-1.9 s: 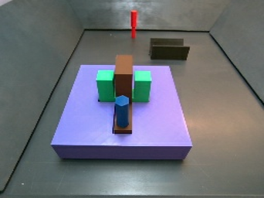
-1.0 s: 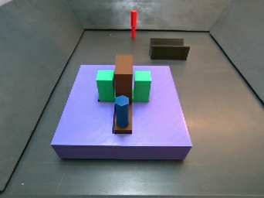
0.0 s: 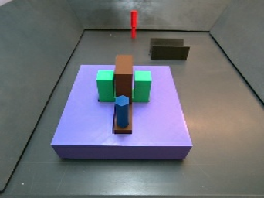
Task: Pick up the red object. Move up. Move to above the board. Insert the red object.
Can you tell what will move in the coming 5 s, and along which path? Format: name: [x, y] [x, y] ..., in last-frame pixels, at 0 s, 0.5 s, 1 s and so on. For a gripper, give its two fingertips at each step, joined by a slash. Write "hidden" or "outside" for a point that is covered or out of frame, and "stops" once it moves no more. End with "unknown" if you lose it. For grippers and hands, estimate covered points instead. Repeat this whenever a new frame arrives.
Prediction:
red stepped cylindrical peg: [134, 24] [134, 24] [134, 24] [134, 24] [133, 23] [133, 24] [132, 24] [132, 12] hidden hidden hidden
gripper: outside [148, 9]/[126, 8] [145, 16]/[123, 15] [140, 21]/[127, 20] [137, 20]/[128, 20] [137, 21]/[128, 20] [137, 21]/[127, 20] [138, 6]/[128, 5] outside outside outside

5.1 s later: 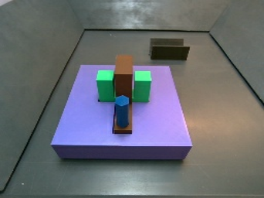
red stepped cylindrical peg: hidden hidden [126, 0] [126, 5] [128, 21] [127, 32] [126, 44] [126, 48] [123, 50] [124, 52] [125, 60]
gripper: outside outside outside outside [137, 20]/[118, 18] [136, 29]/[117, 26] [135, 41]/[118, 39] [135, 45]/[118, 44] [131, 46]/[114, 44] [132, 48]/[115, 46] [134, 57]/[118, 55]

